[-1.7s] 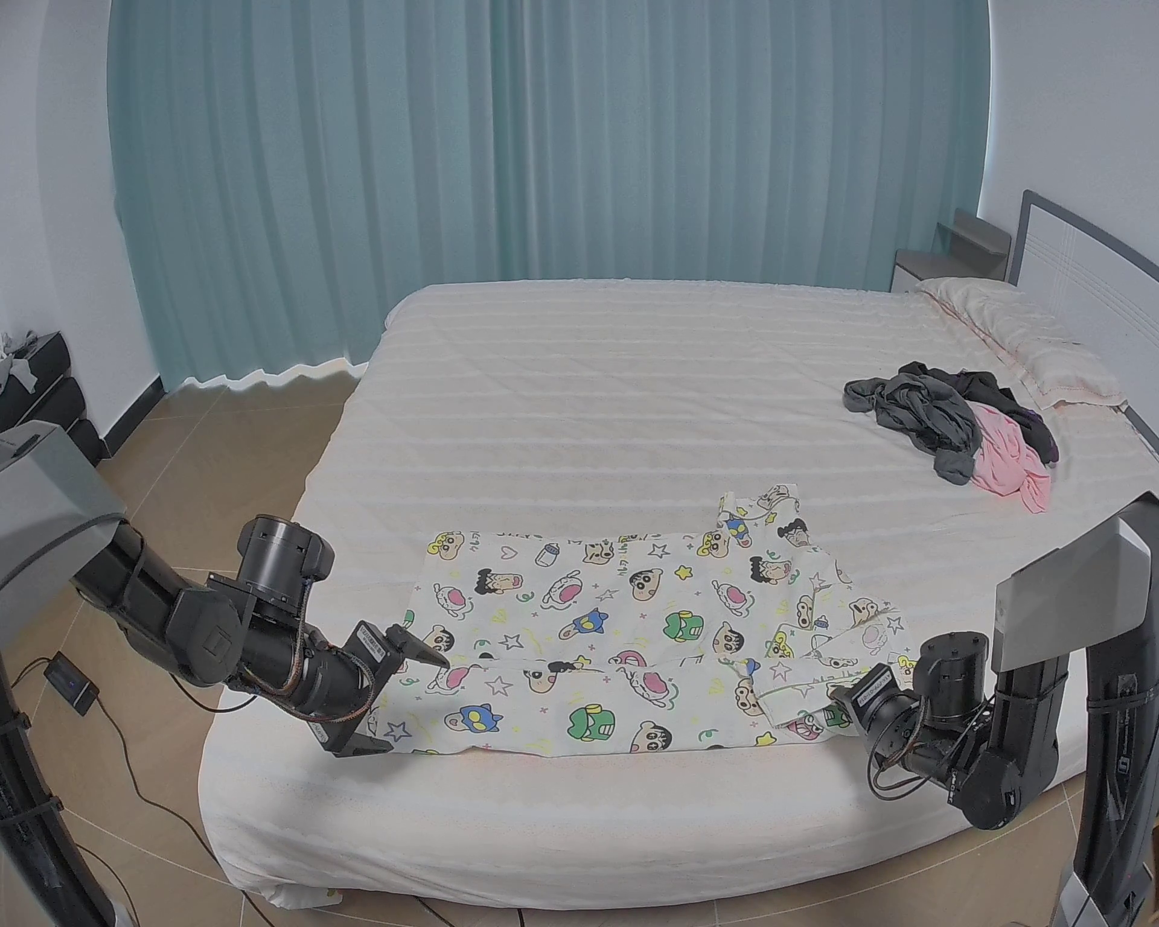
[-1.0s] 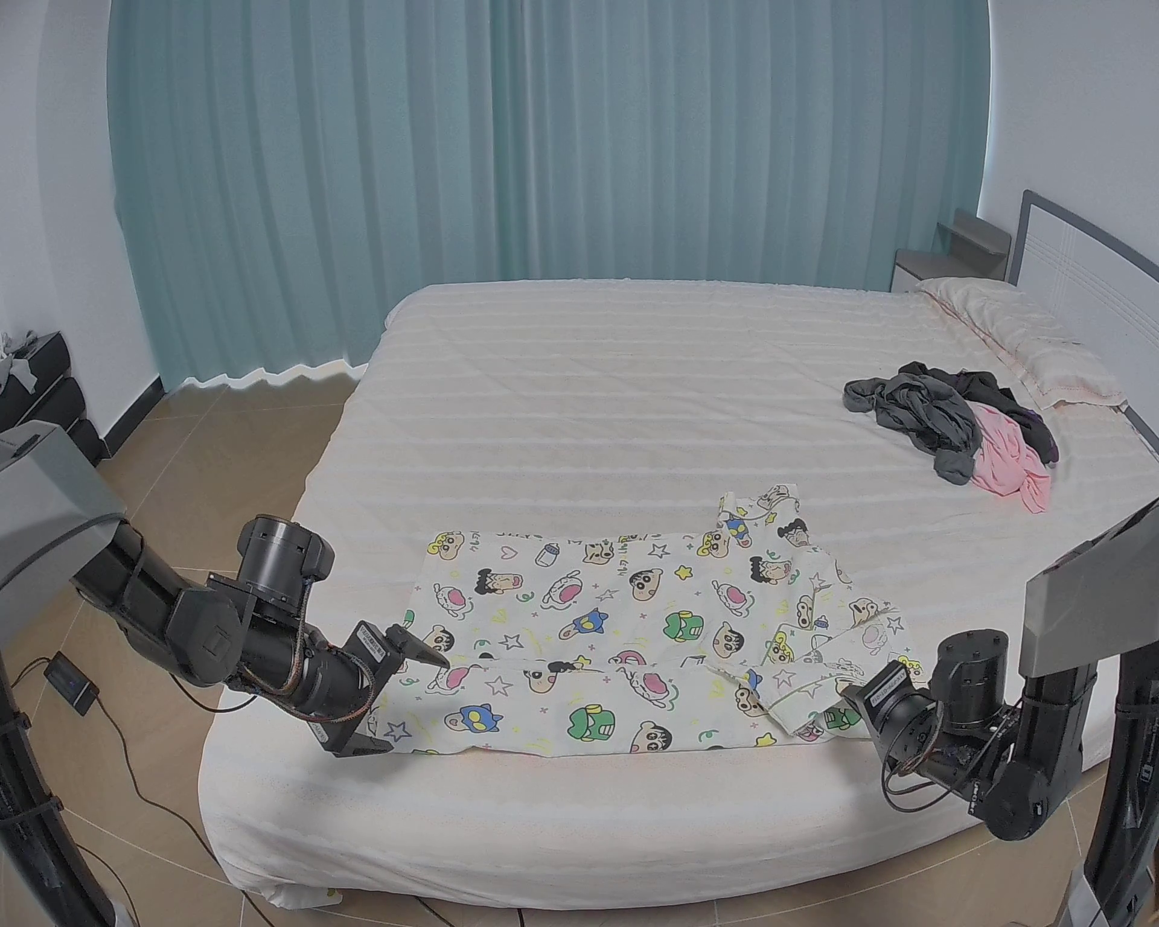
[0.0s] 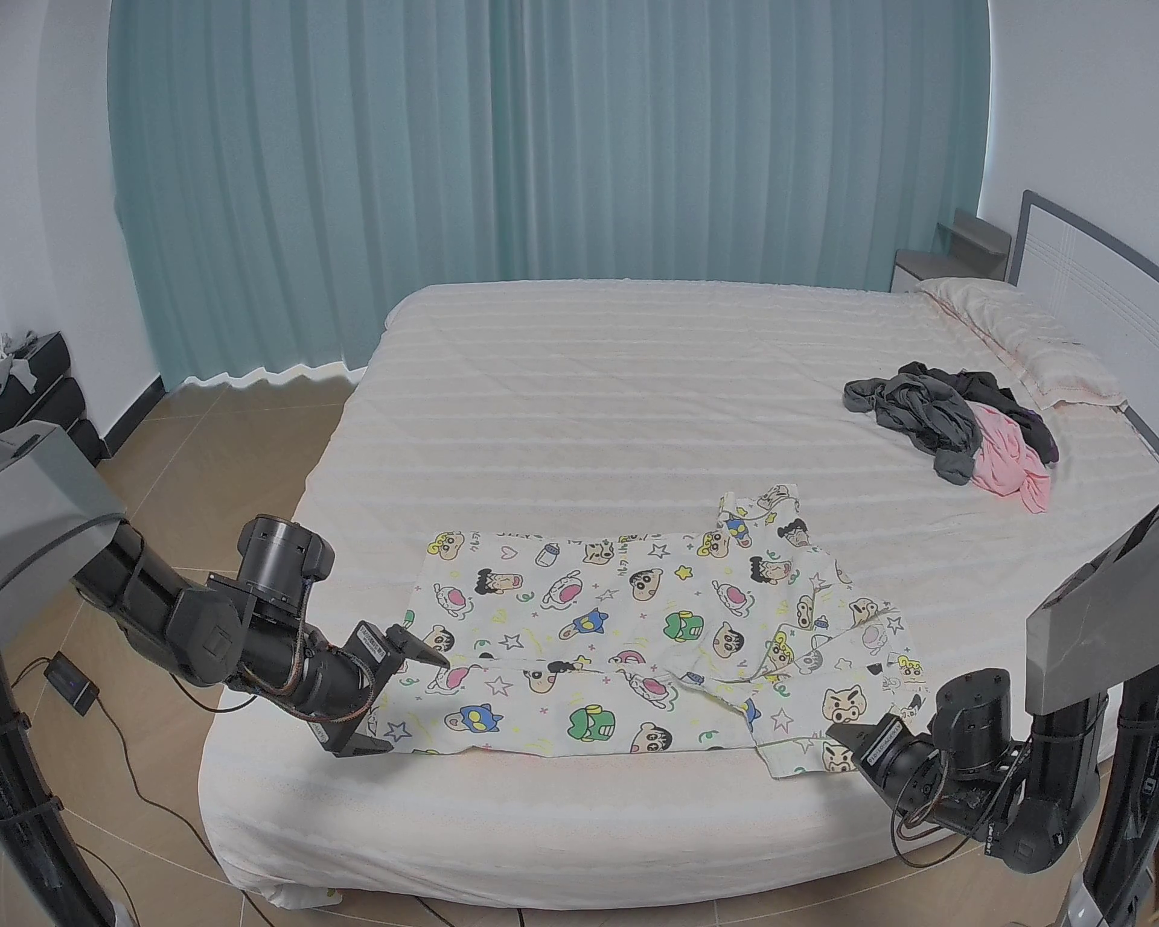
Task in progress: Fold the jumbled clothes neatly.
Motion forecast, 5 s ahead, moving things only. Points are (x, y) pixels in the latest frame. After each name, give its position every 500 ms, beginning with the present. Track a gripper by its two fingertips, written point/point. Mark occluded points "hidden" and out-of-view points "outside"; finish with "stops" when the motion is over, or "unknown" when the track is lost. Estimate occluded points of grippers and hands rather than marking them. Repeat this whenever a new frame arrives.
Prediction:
robot's right gripper: (830, 724)/(862, 764) (784, 680)/(836, 720) (676, 674)/(738, 707) (651, 661)/(715, 694) (661, 624)/(724, 659) (652, 651)/(715, 682) (790, 651)/(839, 675) (880, 668)/(907, 684) (855, 673)/(883, 686) (858, 668)/(886, 682) (861, 682)/(863, 683)

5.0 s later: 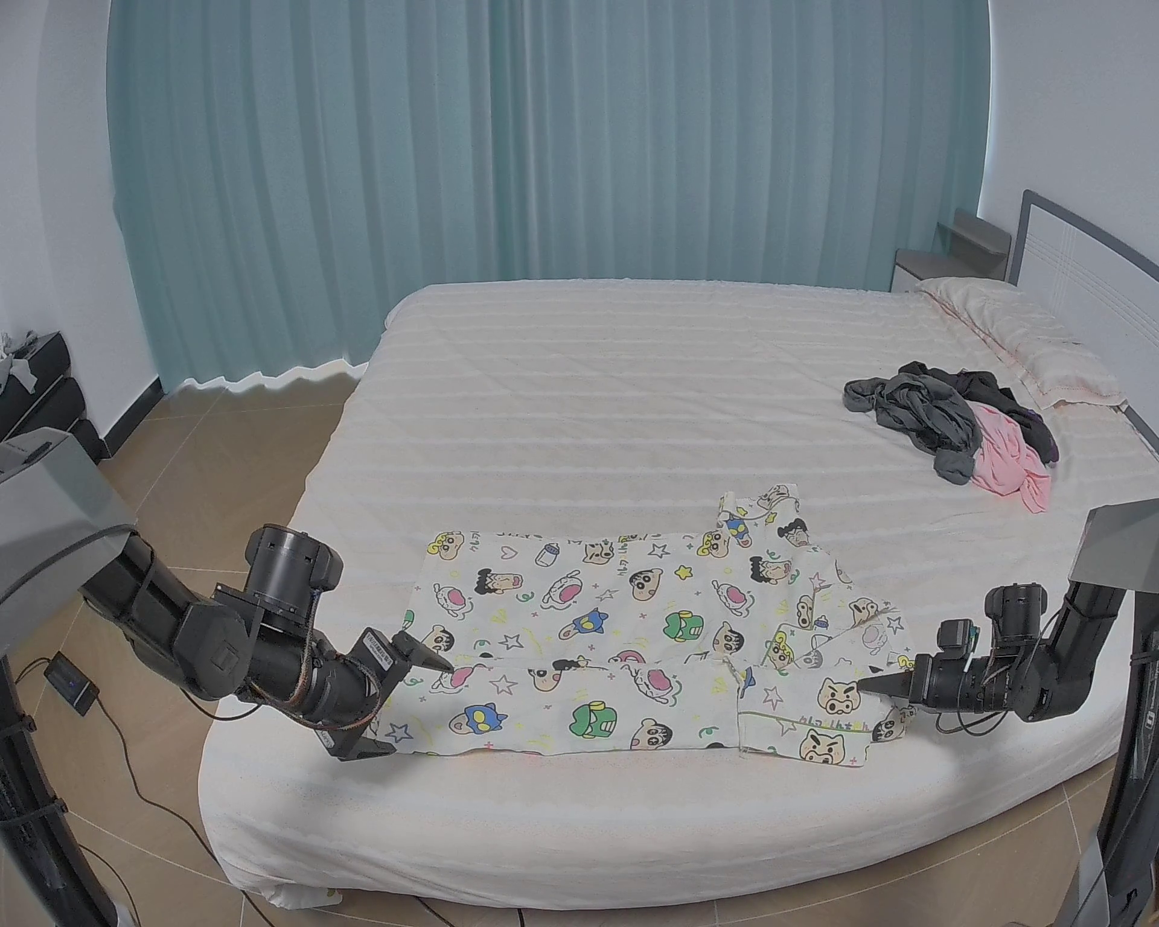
white cartoon-print pajama shirt: (643, 643) (643, 640) (643, 641) (643, 641) (643, 641) (643, 641) (643, 641) (641, 642) (641, 643) (641, 643) (644, 673)
robot's left gripper: (395, 748)/(449, 674) (394, 749)/(449, 675) (395, 748)/(449, 674) (372, 679)/(431, 621) (371, 693)/(434, 667) (379, 703)/(439, 682) (397, 700)/(401, 699) (388, 725)/(391, 724) (359, 730)/(416, 715) (349, 712)/(408, 674) (348, 674)/(398, 623)
robot's right gripper: (861, 682)/(863, 683) (864, 644)/(865, 645) (855, 642)/(866, 652) (848, 640)/(873, 662) (846, 643)/(871, 665) (843, 643)/(868, 665) (843, 643)/(868, 665) (843, 644)/(868, 666) (843, 644)/(868, 666) (853, 632)/(876, 658) (854, 628)/(876, 655)

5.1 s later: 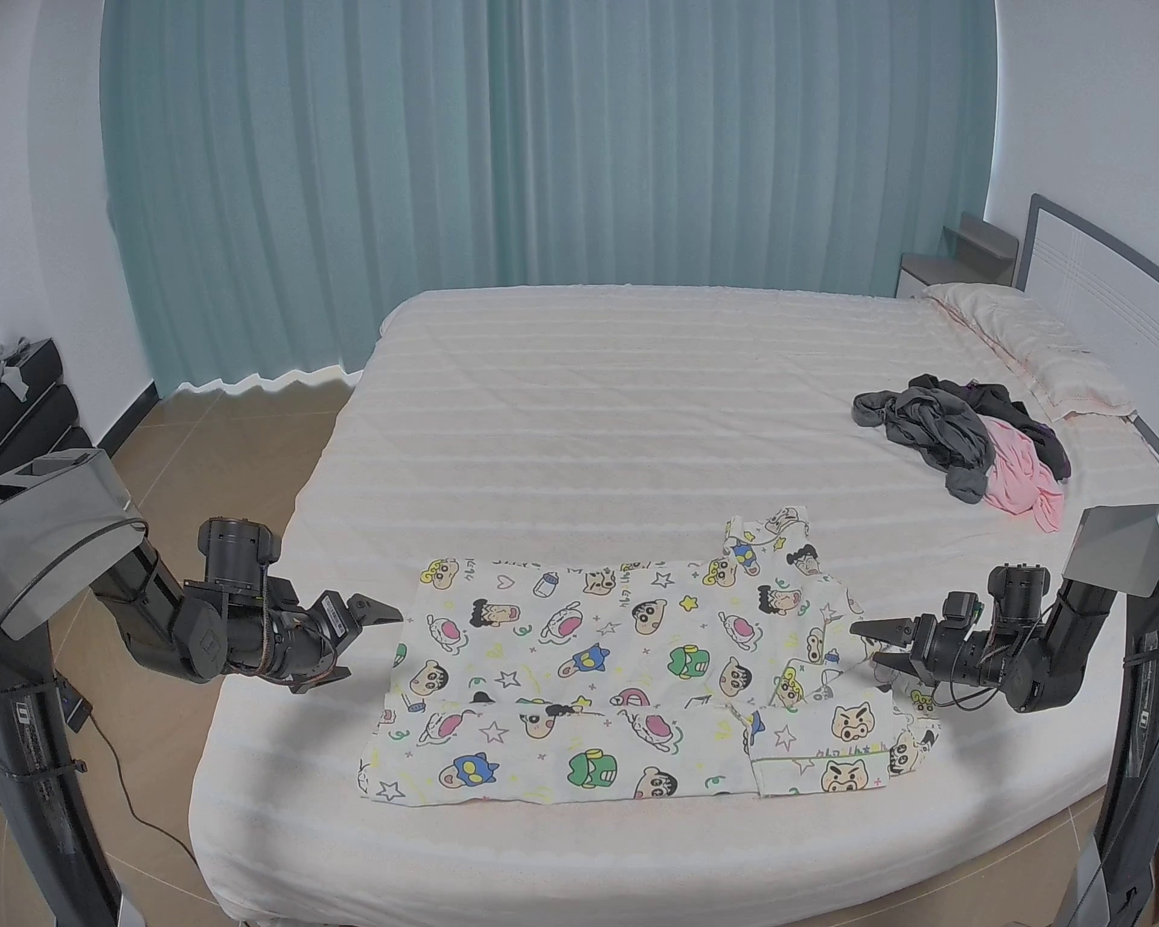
white cartoon-print pajama shirt: (645, 681) (633, 699) (590, 708) (579, 737) (579, 750) stops
robot's left gripper: (348, 670)/(398, 619) (349, 667)/(397, 611) (351, 668)/(397, 610) (350, 661)/(395, 603) (339, 633)/(383, 577) (338, 625)/(394, 595) (354, 638)/(405, 612) (380, 634)/(392, 629) (383, 635)/(385, 634) stops
robot's right gripper: (854, 627)/(876, 655) (854, 627)/(876, 655) (854, 627)/(876, 655) (854, 627)/(876, 655) (853, 627)/(875, 655) (852, 629)/(874, 657) (852, 629)/(874, 656) (850, 626)/(873, 654) (805, 571)/(842, 604) (735, 579)/(780, 608) (754, 601)/(755, 603)

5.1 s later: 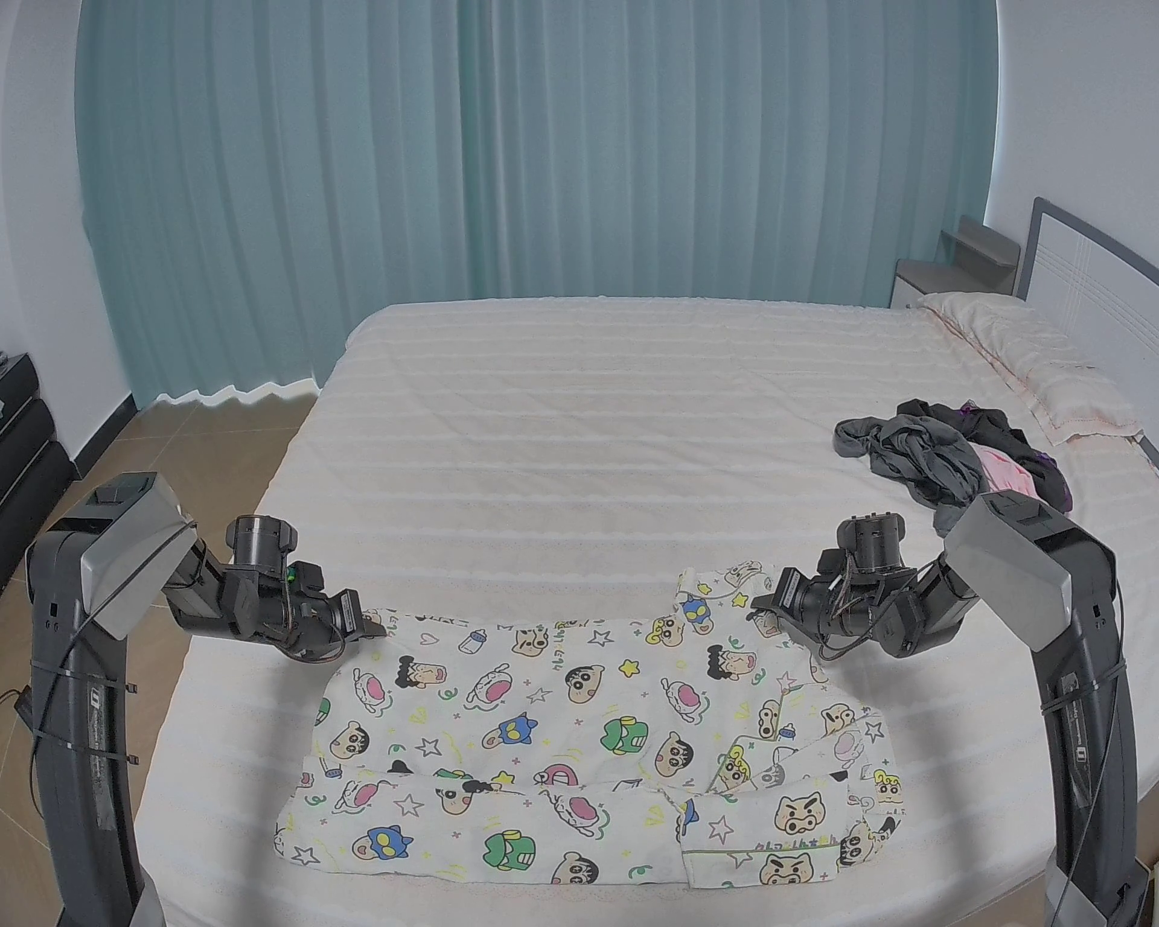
white cartoon-print pajama shirt: (579, 750) (579, 748) (579, 746) (579, 742) (579, 736) (578, 725) (578, 720) (578, 727) (578, 739) (578, 751) (582, 768)
robot's left gripper: (380, 634)/(383, 633) (379, 632)/(381, 631) (373, 623)/(376, 622) (365, 620)/(367, 618) (358, 604)/(361, 603) (348, 579)/(351, 578) (344, 580)/(346, 579) (341, 597)/(343, 596) (339, 620)/(342, 620) (336, 648)/(339, 648) (334, 673)/(337, 673)
robot's right gripper: (755, 602)/(757, 603) (762, 590)/(764, 591) (765, 582)/(766, 583) (768, 580)/(770, 581) (771, 558)/(773, 559) (772, 544)/(774, 545) (773, 535)/(775, 536) (775, 550)/(777, 551) (775, 572)/(776, 573) (780, 602)/(781, 602) (788, 661)/(789, 661)

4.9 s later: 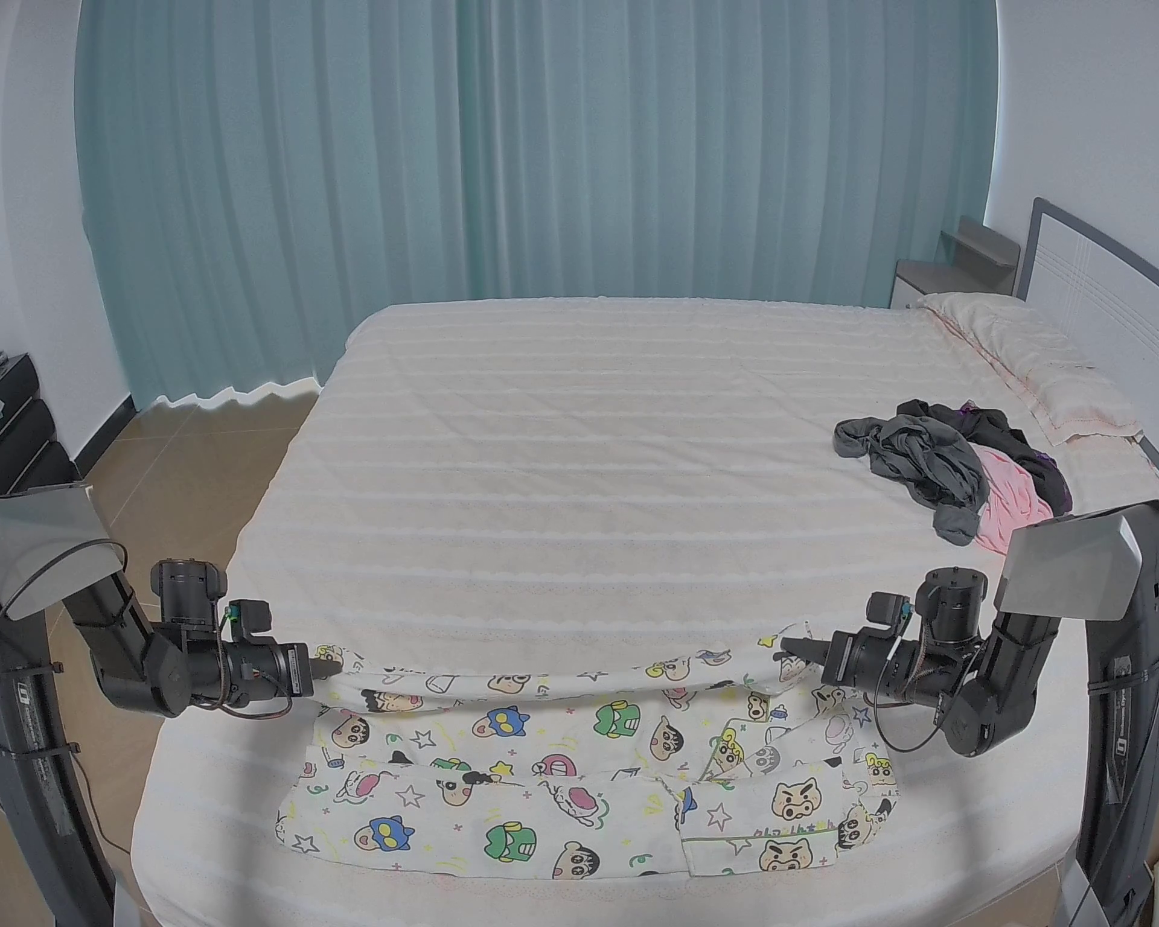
robot's left gripper: (335, 670)/(337, 669) (337, 696)/(339, 696) (341, 731)/(344, 731) (344, 743)/(346, 744) (344, 744)/(347, 744) (344, 746)/(347, 747) (324, 744)/(365, 750) (302, 723)/(340, 715) (300, 684)/(322, 646) stops
robot's right gripper: (787, 647)/(789, 647) (789, 700)/(791, 700) (795, 738)/(797, 738) (799, 742)/(801, 742) (804, 755)/(806, 755) (809, 748)/(811, 747) (785, 751)/(845, 744) (807, 701)/(867, 697) (786, 736)/(852, 741) (774, 733)/(830, 742) (818, 757)/(821, 758)

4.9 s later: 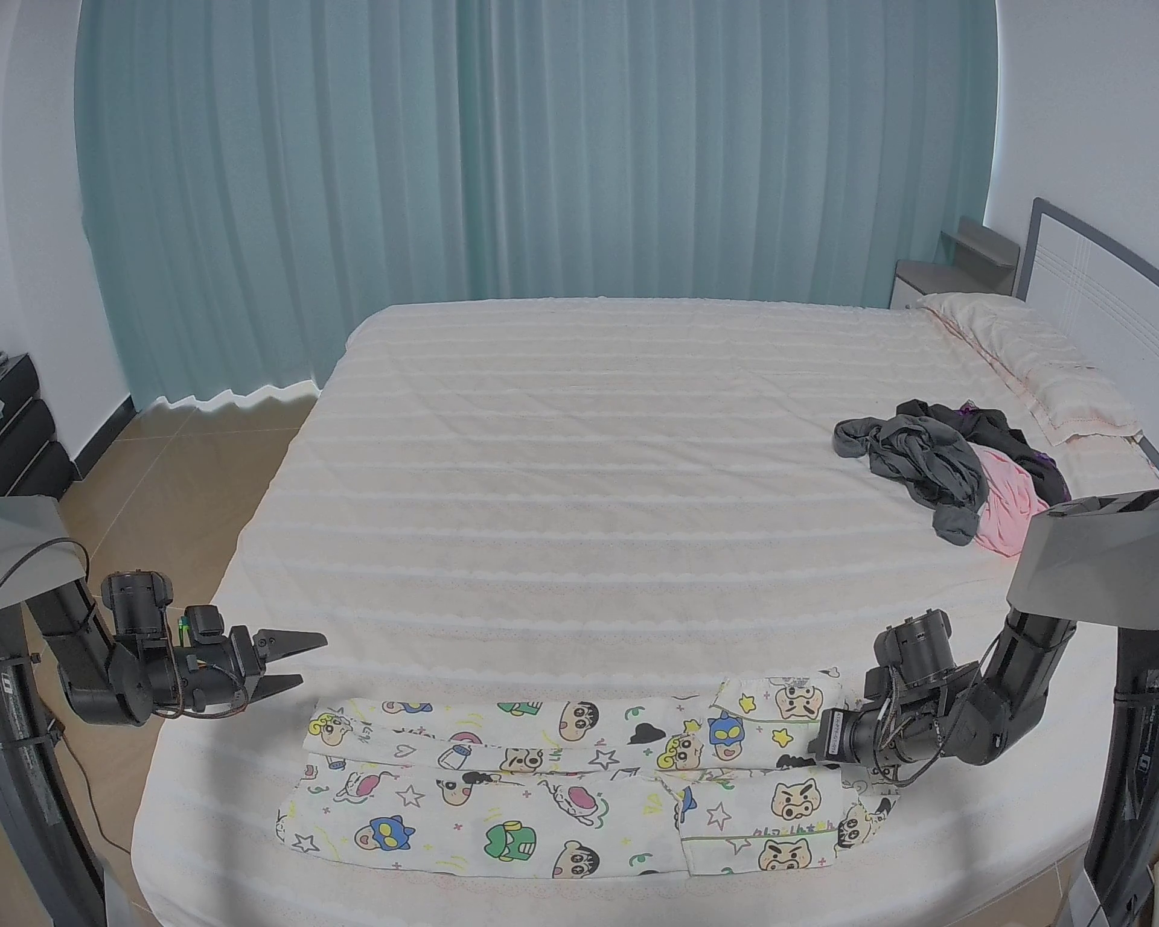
robot's left gripper: (301, 679)/(323, 642) (300, 678)/(324, 643) (302, 678)/(325, 644) (302, 678)/(326, 643) (302, 678)/(326, 643) (303, 678)/(327, 643) (301, 679)/(331, 645) (315, 704)/(360, 674) (310, 713)/(363, 691) (314, 717)/(367, 699) (324, 725)/(327, 725)
robot's right gripper: (814, 751)/(817, 751) (826, 747)/(830, 748) (798, 712)/(867, 723) (738, 676)/(801, 700) (751, 685)/(811, 710) (720, 656)/(779, 686) (688, 680)/(750, 703) (710, 681)/(768, 706) (709, 690)/(768, 713) stops

